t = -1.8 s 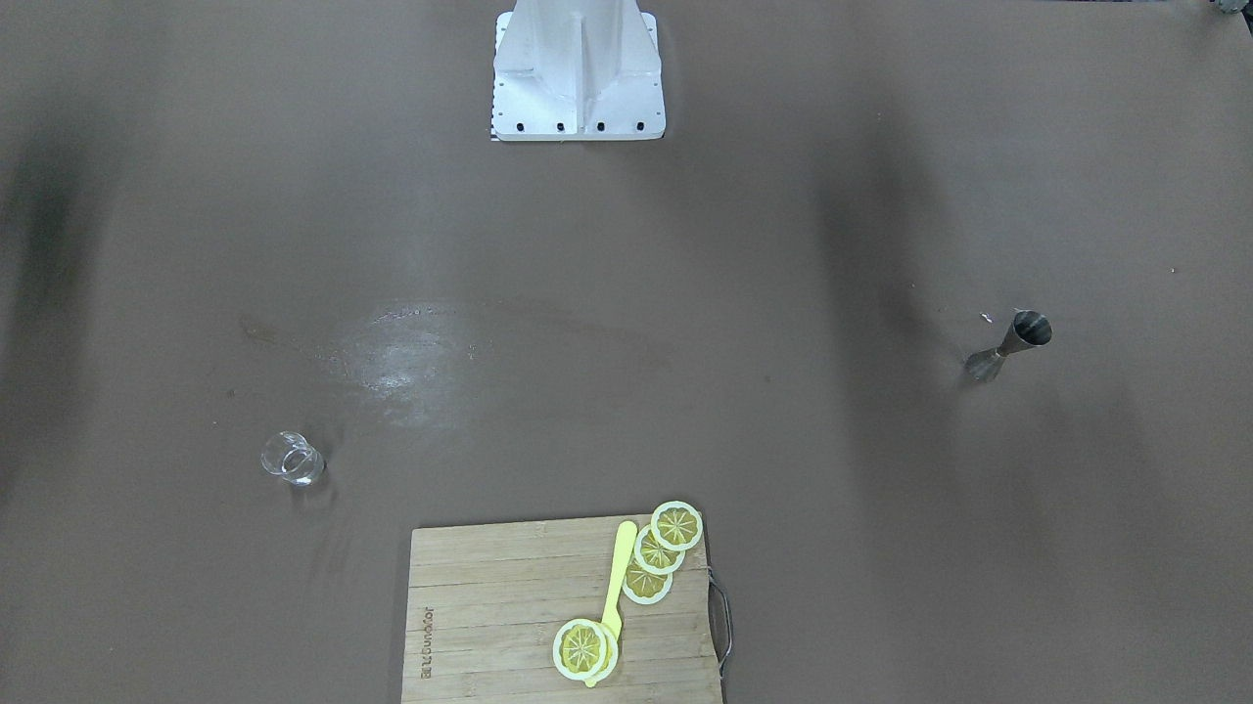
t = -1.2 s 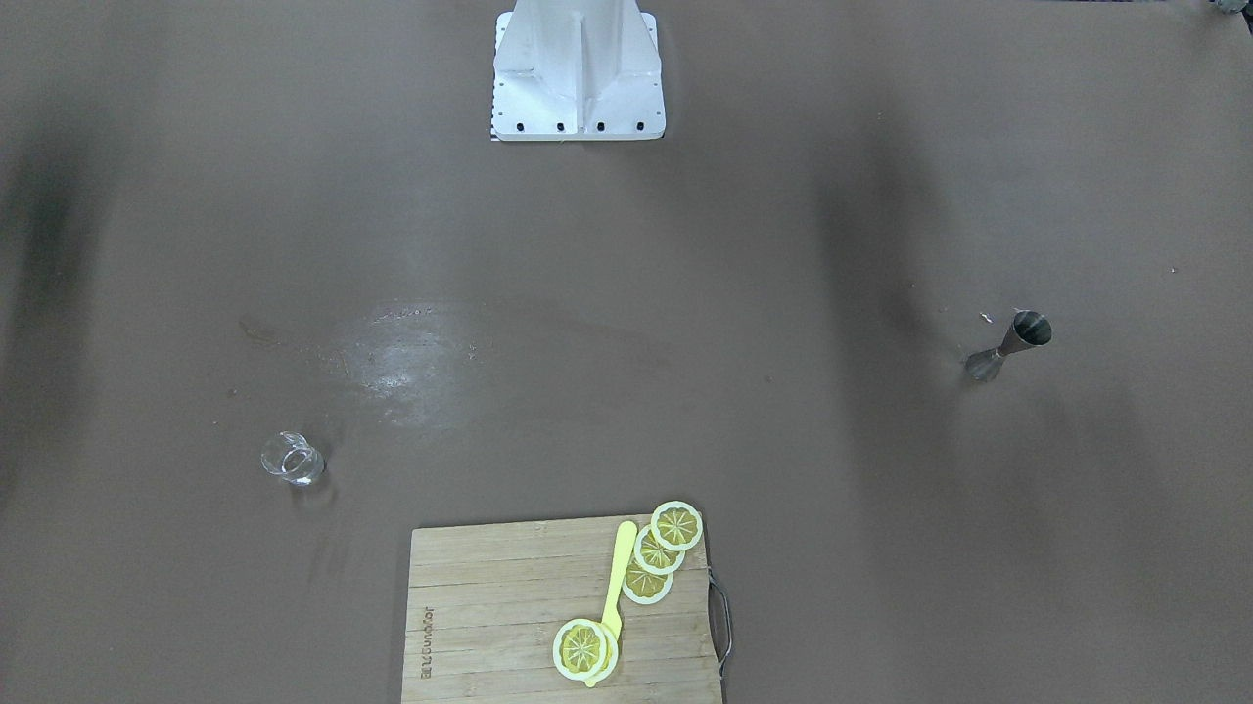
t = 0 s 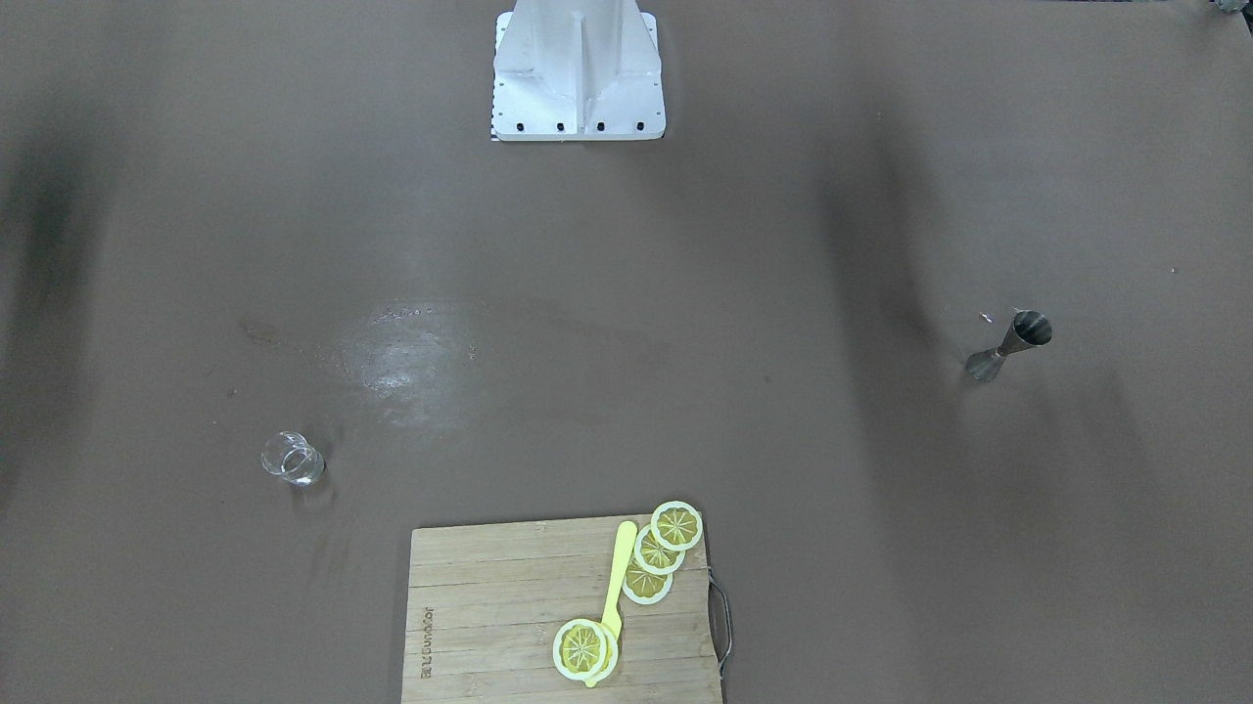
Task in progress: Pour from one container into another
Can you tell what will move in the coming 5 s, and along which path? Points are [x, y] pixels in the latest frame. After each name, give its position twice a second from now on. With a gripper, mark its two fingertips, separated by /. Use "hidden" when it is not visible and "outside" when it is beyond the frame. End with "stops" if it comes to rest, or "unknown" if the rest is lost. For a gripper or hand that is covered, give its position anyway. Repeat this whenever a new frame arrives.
robot's left gripper: outside outside outside outside outside outside outside outside outside [1251, 277]/[1158, 245] [1139, 274]/[1056, 241]
robot's right gripper: outside outside outside outside outside outside [99, 342]/[16, 388] [131, 364]/[60, 423] [142, 376]/[82, 445] [167, 368]/[122, 443] [182, 389]/[142, 461]

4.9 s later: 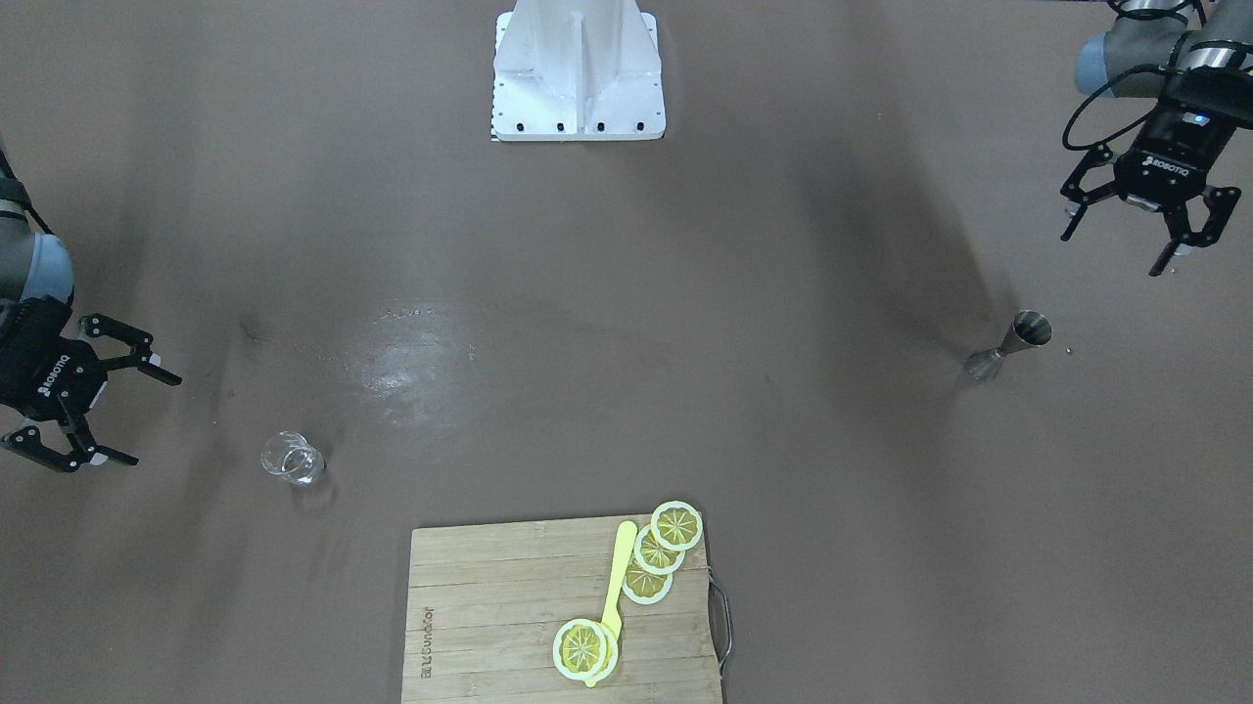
robot's left gripper: [1150, 275]/[1067, 243] [1076, 261]/[1001, 230] [1085, 268]/[1013, 239] [1131, 288]/[1054, 266] [1101, 326]/[1025, 302] [1084, 334]/[1009, 312] [1076, 341]/[1003, 319] [1075, 348]/[1001, 331] [1060, 334]/[988, 321] [1052, 327]/[982, 319] [1064, 326]/[995, 331]
robot's right gripper: [181, 383]/[141, 456] [205, 412]/[168, 483] [238, 397]/[213, 465] [251, 410]/[227, 478] [275, 417]/[254, 485] [283, 423]/[264, 491] [289, 432]/[271, 500] [299, 434]/[284, 499] [306, 436]/[293, 493] [307, 443]/[298, 487] [302, 452]/[294, 489]

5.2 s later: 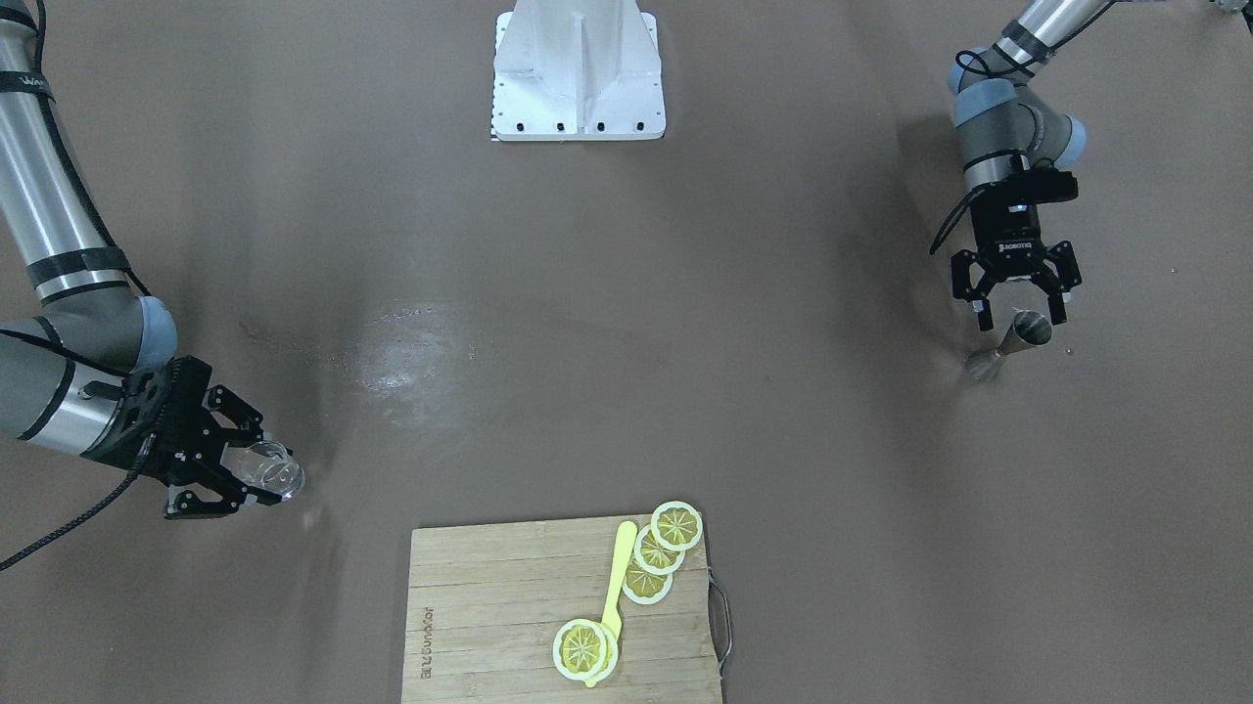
small clear glass beaker: [268, 471] [245, 478] [228, 480] [205, 482] [181, 485] [157, 483] stops
steel double-cone jigger: [1012, 342] [1012, 342] [1012, 342] [1012, 342] [1012, 342] [1012, 342] [1012, 342] [1014, 343] [1017, 346] [946, 344] [854, 341]
robot's left gripper: [1058, 325]/[990, 331] [1050, 327]/[985, 334] [1050, 333]/[988, 344] [1039, 337]/[983, 348] [1027, 346]/[991, 352] [1019, 350]/[990, 355] [1020, 352]/[992, 357] [1018, 354]/[994, 359] [1015, 357]/[1000, 360] [995, 356]/[979, 358] [869, 357]/[851, 357]
robot's right gripper: [290, 456]/[281, 494] [267, 465]/[255, 506] [258, 464]/[243, 507] [222, 470]/[203, 515] [212, 471]/[191, 518] [190, 470]/[166, 518] stops

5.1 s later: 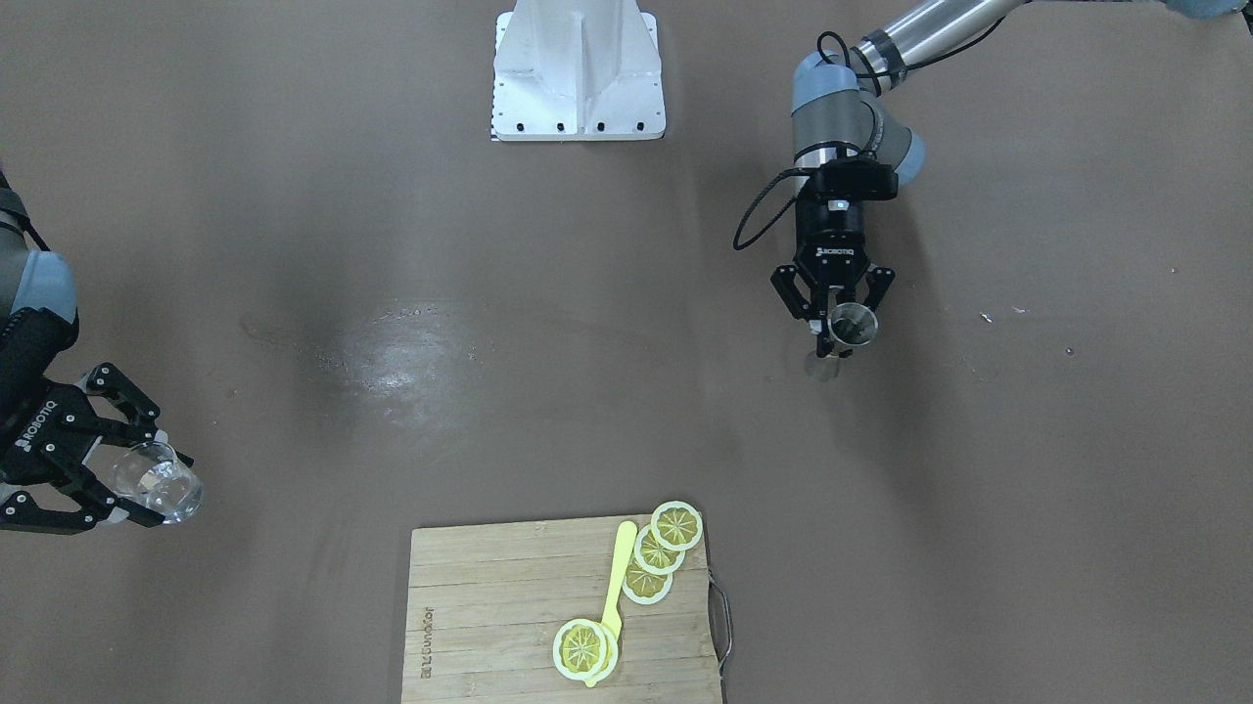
small clear glass beaker: [153, 481] [203, 431] [250, 355] [295, 263] [316, 237] [329, 237] [342, 239] [357, 249] [371, 259] [379, 266] [367, 265]
steel double-cone jigger: [842, 340] [672, 316] [566, 295] [497, 275] [475, 273] [472, 278] [469, 281] [465, 278] [461, 276] stops
robot's left gripper: [847, 357]/[829, 357] [676, 338]/[657, 333] [561, 309]/[545, 301] [499, 297]/[484, 287] [481, 304]/[467, 295] [482, 307]/[468, 297] [482, 307]/[468, 297] [480, 306]/[467, 296] [471, 299]/[458, 289] stops
robot's right gripper: [192, 469]/[167, 516] [227, 435]/[204, 483] [306, 337]/[288, 384] [337, 255]/[322, 299] [345, 229]/[333, 270] [354, 237]/[349, 276] [347, 238]/[345, 278] [339, 239]/[340, 280] [365, 264]/[369, 307] [375, 268]/[382, 312] [360, 256]/[368, 301]

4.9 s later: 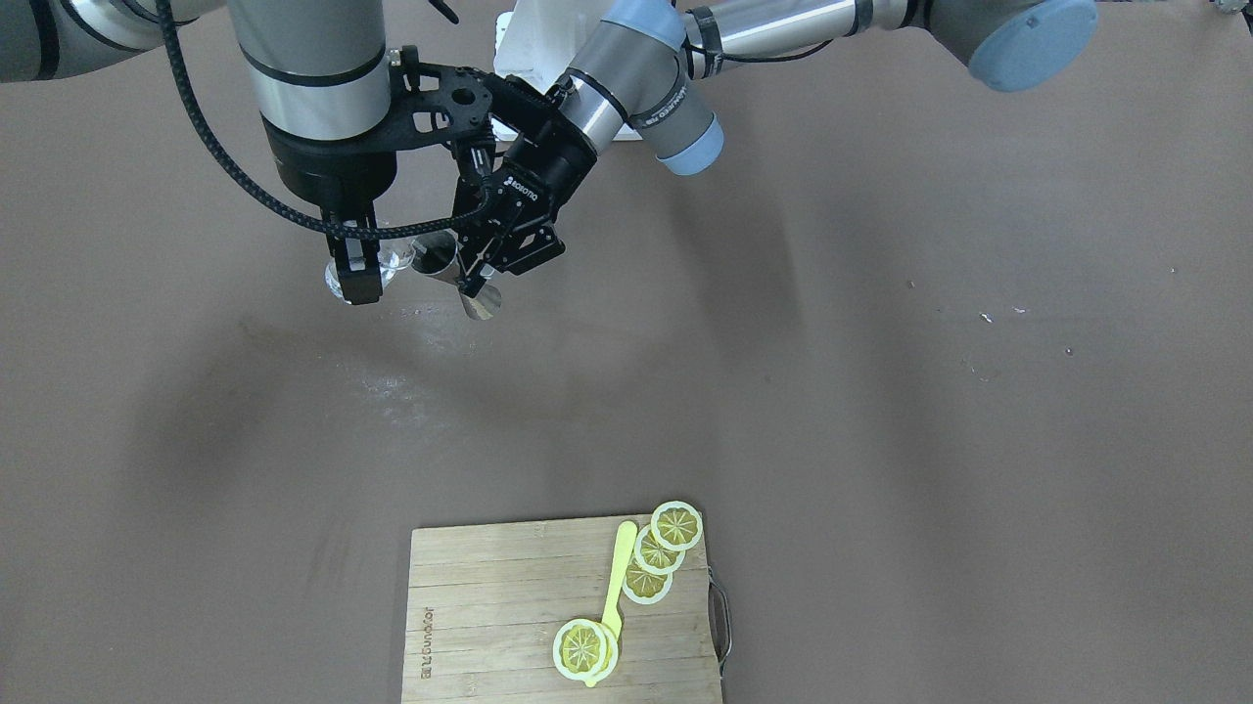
small clear glass beaker: [368, 266] [364, 257] [359, 248] [363, 238] [368, 236] [372, 234] [377, 235] [384, 239] [390, 243] [373, 243] [332, 240]
robot's right gripper: [362, 258]/[371, 303] [353, 245]/[361, 290] [354, 235]/[363, 280] [355, 226]/[364, 272] [363, 223]/[373, 269] [358, 215]/[368, 261] [364, 220]/[374, 267] [367, 224]/[378, 271] [368, 224]/[380, 272] [376, 232]/[387, 280] [342, 241]/[350, 289]

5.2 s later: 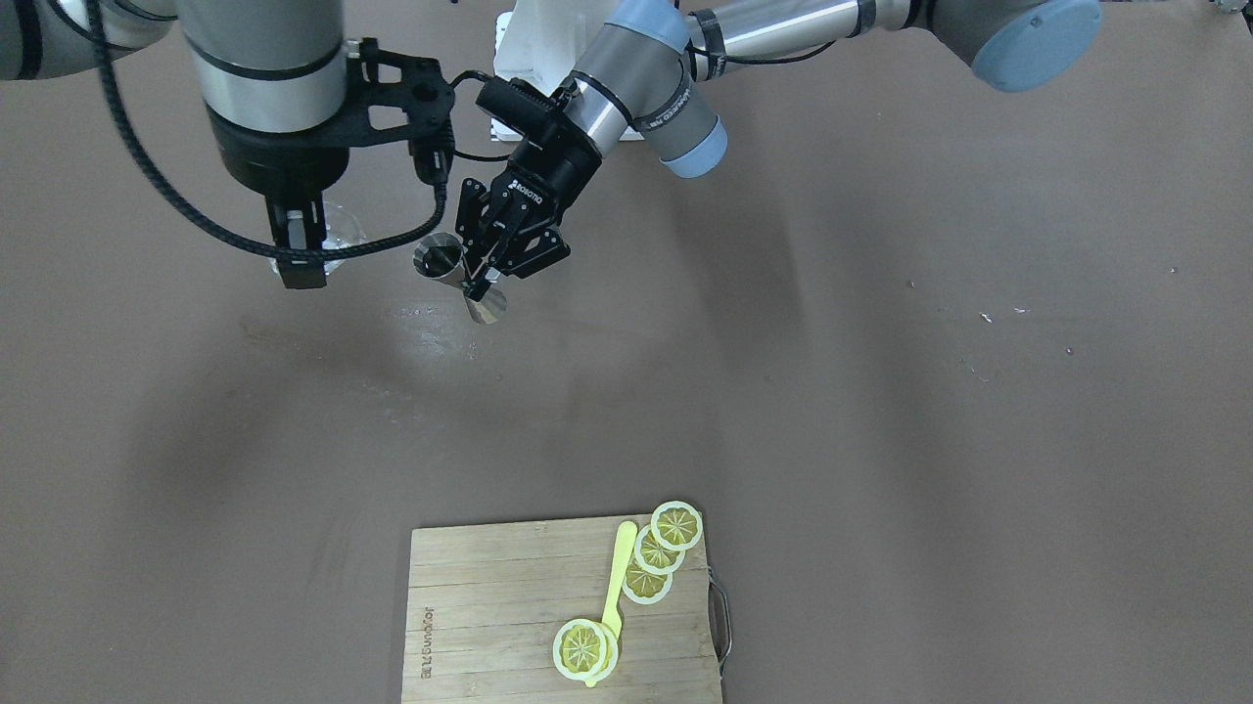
small clear glass beaker: [315, 239] [268, 259] [220, 279] [173, 299] [162, 340] [152, 381] [172, 389] [216, 368] [232, 360] [245, 355] [245, 358]
steel double-cone jigger: [458, 274] [558, 301] [658, 328] [758, 356] [865, 354] [971, 353] [1019, 346] [1013, 335] [1008, 326] stops
robot's left gripper: [469, 300]/[456, 289] [487, 315]/[472, 305] [589, 384]/[572, 374] [763, 379]/[746, 371] [912, 366]/[894, 359] [1018, 374]/[998, 370] [1019, 365]/[1001, 364] [1008, 349]/[992, 349] [1000, 336]/[984, 338] stops
robot's right gripper: [306, 238]/[312, 287] [233, 248]/[231, 295] [207, 274]/[201, 319] [197, 295]/[191, 337] [175, 348]/[170, 387] [164, 388]/[158, 425] [200, 384]/[190, 419] [239, 353]/[230, 387] [255, 341]/[248, 373] stops

